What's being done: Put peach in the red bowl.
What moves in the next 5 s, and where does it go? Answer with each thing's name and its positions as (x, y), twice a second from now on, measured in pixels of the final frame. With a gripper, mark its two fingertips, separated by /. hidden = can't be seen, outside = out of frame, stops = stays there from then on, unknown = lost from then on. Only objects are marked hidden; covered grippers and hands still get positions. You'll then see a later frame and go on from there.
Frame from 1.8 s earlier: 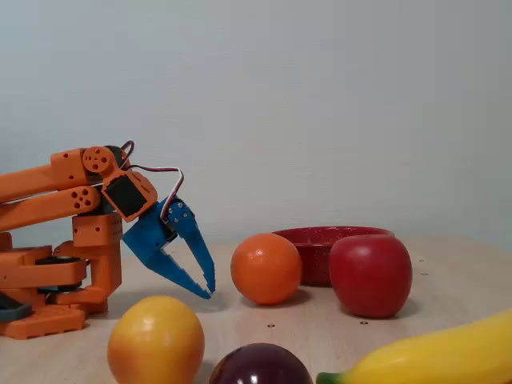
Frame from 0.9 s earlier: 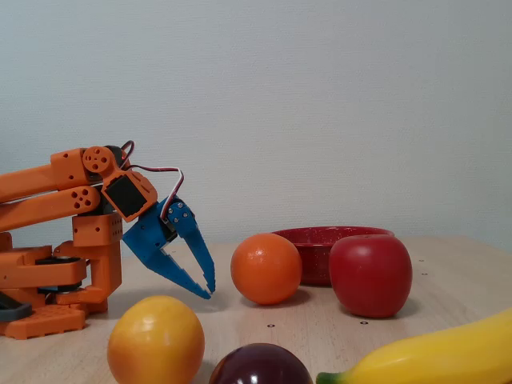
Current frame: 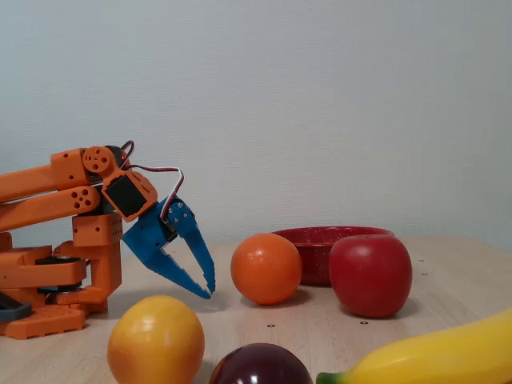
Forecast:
gripper: (201, 314)/(201, 314) (201, 314)/(201, 314) (203, 304)/(203, 304) (205, 279)/(205, 279) (208, 251)/(208, 251) (192, 228)/(192, 228) (172, 236)/(172, 236) (137, 243)/(153, 240) (91, 251)/(157, 246) (79, 276)/(177, 268) (77, 302)/(185, 289)

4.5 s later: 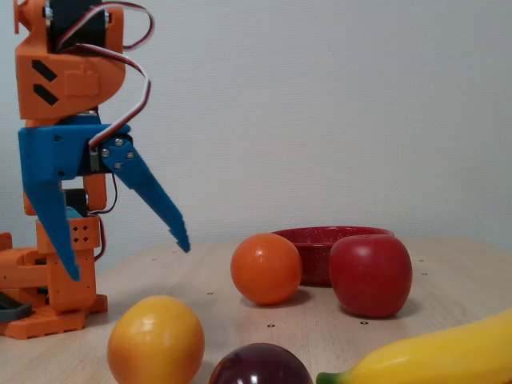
gripper: (79, 276)/(177, 268) (77, 302)/(185, 289) (61, 328)/(174, 311) (59, 341)/(178, 322) (85, 347)/(200, 326) (88, 356)/(203, 334) (96, 364)/(208, 341) (96, 364)/(207, 341) (102, 370)/(204, 348) (103, 371)/(200, 349) (103, 372)/(196, 348)

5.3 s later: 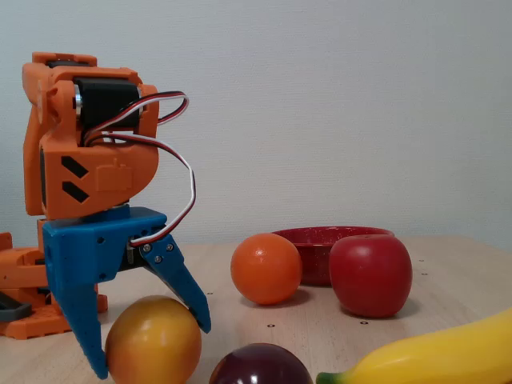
yellow-orange peach: (153, 343) (166, 323) (180, 303) (203, 276) (264, 212) (301, 173) (302, 156) (300, 152) (315, 166) (318, 210) (311, 237)
gripper: (103, 372)/(194, 349) (103, 372)/(194, 349) (105, 359)/(197, 337) (154, 297)/(241, 283) (223, 233)/(296, 224) (284, 186)/(332, 174) (291, 162)/(318, 149) (279, 171)/(304, 158) (303, 185)/(328, 165) (304, 231)/(331, 213) (301, 250)/(327, 233)

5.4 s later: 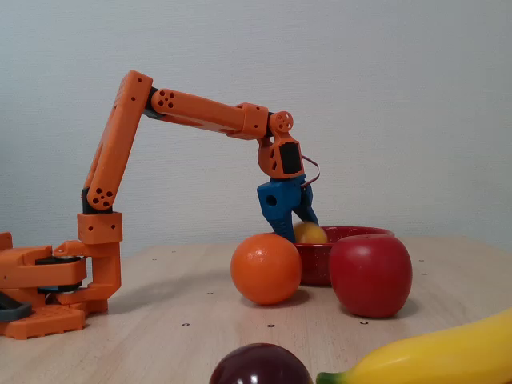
gripper: (295, 257)/(318, 241) (295, 255)/(321, 236) (304, 223)/(330, 205) (295, 198)/(295, 197) (270, 173)/(270, 173) (227, 177)/(227, 177) (193, 203)/(193, 203) (197, 237)/(197, 237) (210, 278)/(210, 278) (211, 308)/(211, 308) (212, 309)/(212, 309)

